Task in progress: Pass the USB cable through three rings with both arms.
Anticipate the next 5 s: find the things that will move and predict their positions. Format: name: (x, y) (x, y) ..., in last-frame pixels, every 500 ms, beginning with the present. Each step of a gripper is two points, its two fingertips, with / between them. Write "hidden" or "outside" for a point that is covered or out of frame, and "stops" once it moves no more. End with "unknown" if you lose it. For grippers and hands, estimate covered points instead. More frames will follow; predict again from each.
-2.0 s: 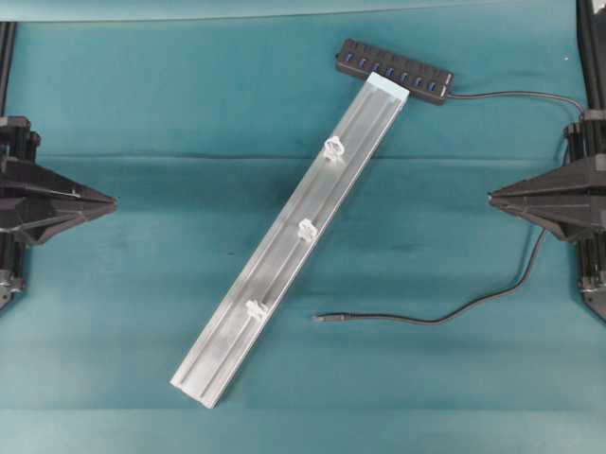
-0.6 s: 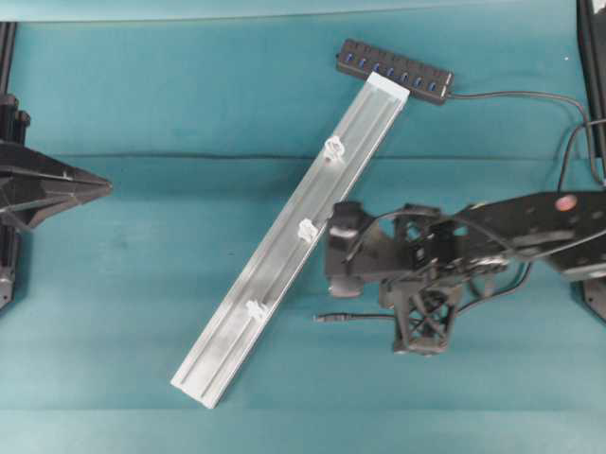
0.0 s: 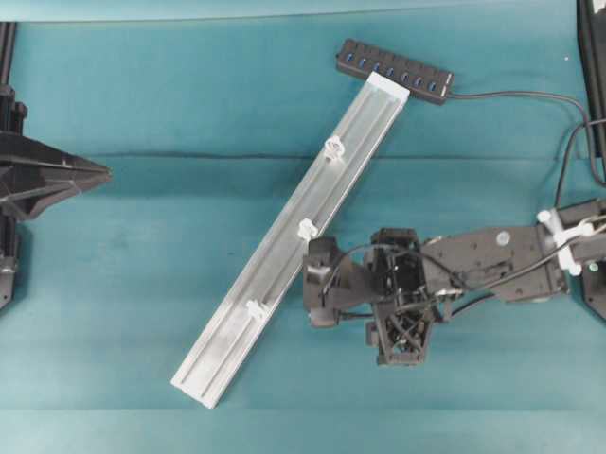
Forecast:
black USB cable: (526, 270) (526, 270) (526, 270) (526, 270) (527, 270) (530, 269) (538, 247) (539, 197) (540, 155) (540, 114) (531, 130)
robot's left gripper: (100, 171)/(100, 171) (100, 171)/(100, 171) (100, 171)/(100, 171) (100, 171)/(100, 171) (100, 169)/(100, 169) (100, 169)/(100, 169) (93, 162)/(93, 162) (87, 159)/(87, 159) (80, 153)/(80, 153) (75, 152)/(75, 152) (75, 152)/(75, 152)
robot's right gripper: (372, 340)/(370, 288) (362, 343)/(360, 293) (364, 341)/(365, 293) (365, 329)/(365, 302) (371, 324)/(371, 316) (373, 324)/(373, 316) (373, 262)/(372, 253) (410, 159)/(409, 150) (432, 88)/(428, 80) (421, 71)/(418, 63) (407, 77)/(402, 71)

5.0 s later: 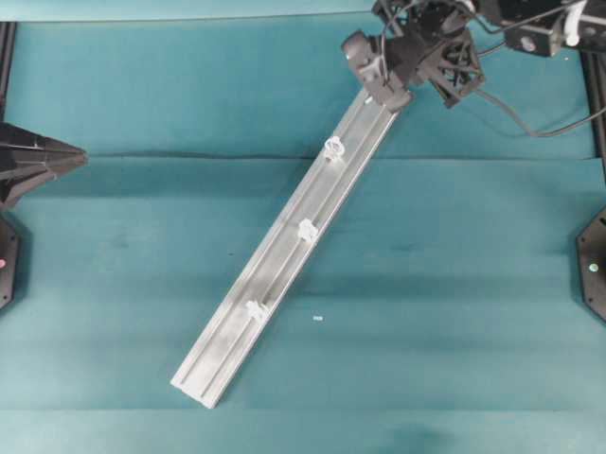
black USB cable: (530, 131) (523, 139) (518, 137) (514, 135) (511, 136) (508, 136) stops
robot's left gripper: (75, 152)/(75, 152) (75, 151)/(75, 151) (76, 152)/(76, 152) (78, 152)/(78, 153) (94, 159)/(94, 159) (123, 171)/(123, 171) (182, 142)/(190, 200) (274, 138)/(298, 185) (307, 133)/(331, 178) (318, 133)/(342, 176) (320, 157)/(323, 163)
robot's right gripper: (406, 78)/(401, 71) (391, 94)/(385, 88) (378, 109)/(373, 104) (367, 119)/(361, 114) (360, 132)/(354, 127) (358, 140)/(353, 134) (352, 140)/(347, 134) stops

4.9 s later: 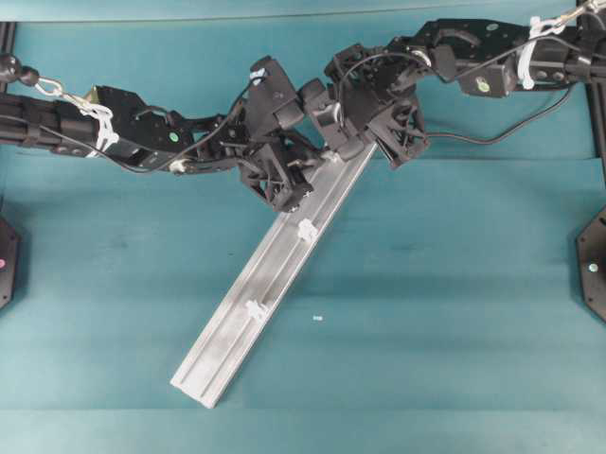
black USB cable: (504, 136) (502, 132) (492, 135) (475, 129) (475, 127) (475, 124) (475, 123) (476, 122) (477, 117) (477, 111) (477, 104)
black seven-port USB hub: (394, 72) (405, 62) (417, 57) stops
robot's left gripper: (320, 156)/(324, 163) (320, 157)/(323, 163) (311, 161)/(313, 166) (288, 171)/(291, 176) (291, 176)/(294, 182) (292, 176)/(295, 181) (294, 176)/(297, 181) (276, 174)/(296, 225) (214, 186)/(228, 240) (174, 184)/(186, 236) (168, 182)/(179, 234)
robot's right gripper: (349, 142)/(345, 135) (344, 140)/(340, 133) (352, 162)/(329, 110) (358, 161)/(337, 108) (332, 175)/(311, 123) (320, 175)/(306, 139) (316, 170)/(313, 162) (326, 176)/(322, 168) (338, 179)/(333, 173) (354, 187)/(349, 181) (346, 198)/(341, 192)

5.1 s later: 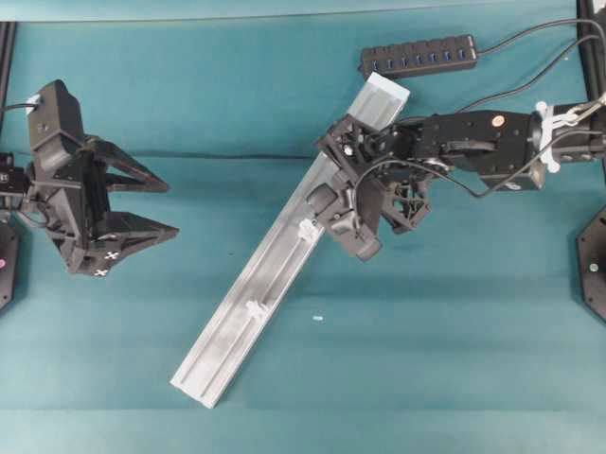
black USB cable: (477, 102) (475, 103) (473, 102) (469, 104) (462, 104) (458, 103) (455, 102) stops
robot's left gripper: (168, 182)/(179, 234) (168, 182)/(179, 234) (168, 182)/(179, 234) (168, 182)/(180, 234) (169, 182)/(180, 235) (171, 184)/(182, 236) (211, 191)/(224, 241) (269, 208)/(284, 257) (290, 225)/(305, 274) (296, 240)/(298, 253) (295, 241)/(297, 253)
robot's right gripper: (345, 197)/(340, 192) (339, 196)/(334, 190) (343, 188)/(337, 183) (339, 194)/(333, 189) (329, 205)/(323, 200) (323, 218)/(317, 212) (320, 228)/(314, 222) (317, 222)/(312, 216) stops

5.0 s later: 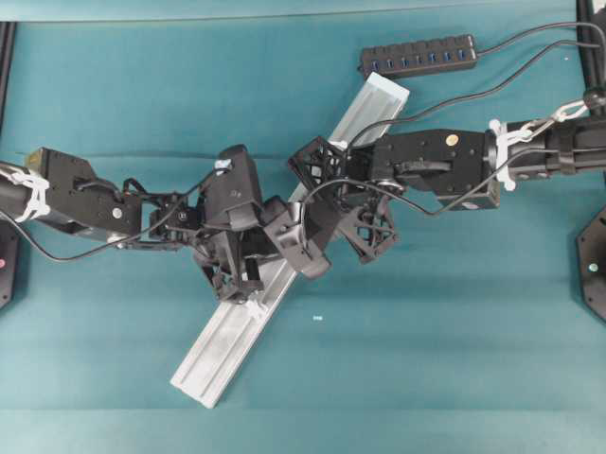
black USB cable: (453, 102) (453, 102) (449, 104) (443, 102) (442, 99) (441, 98) (441, 98) (441, 98) (441, 97) (440, 98) (433, 102)
robot's left gripper: (295, 241)/(297, 253) (291, 245)/(293, 254) (274, 260)/(276, 268) (261, 279)/(263, 286) (261, 279)/(263, 285) (261, 279)/(263, 285) (259, 278)/(260, 283) (228, 257)/(240, 301) (173, 248)/(181, 297) (131, 242)/(132, 297) (150, 248)/(154, 302)
robot's right gripper: (319, 224)/(313, 216) (336, 242)/(305, 192) (350, 237)/(322, 183) (362, 217)/(339, 160) (325, 268)/(298, 212) (308, 262)/(288, 223) (299, 246)/(293, 238) (294, 245)/(288, 237) (295, 245)/(288, 239) (300, 255)/(293, 249) (290, 263)/(283, 258)

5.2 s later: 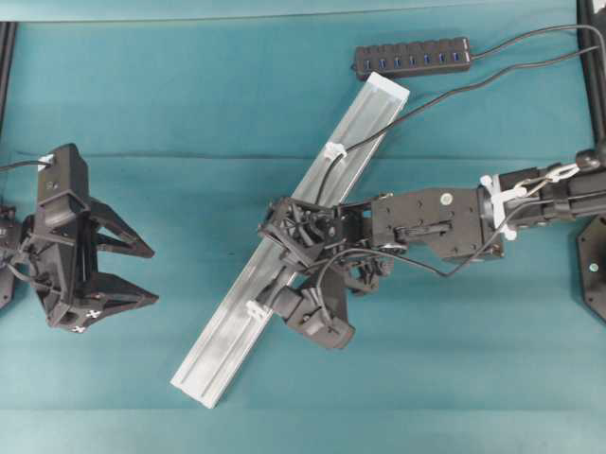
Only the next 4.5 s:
black USB cable: (430, 103) (424, 102) (418, 102) (413, 102) (413, 102) (413, 102) (413, 103) (413, 103) (413, 103) (403, 111)
robot's left gripper: (153, 249)/(157, 302) (161, 248)/(165, 299) (179, 290)/(182, 342) (221, 308)/(229, 359) (243, 288)/(256, 334) (243, 307)/(258, 345) (257, 324)/(260, 332) (252, 325)/(254, 330) (252, 325)/(255, 330) (243, 336)/(245, 341)
robot's right gripper: (290, 266)/(282, 260) (279, 281)/(271, 276) (277, 282)/(269, 277) (274, 292)/(266, 286) (272, 293)/(264, 287) (272, 292)/(265, 286) (273, 293)/(265, 287) (273, 293)/(265, 288) (287, 300)/(254, 275) (289, 285)/(252, 243)

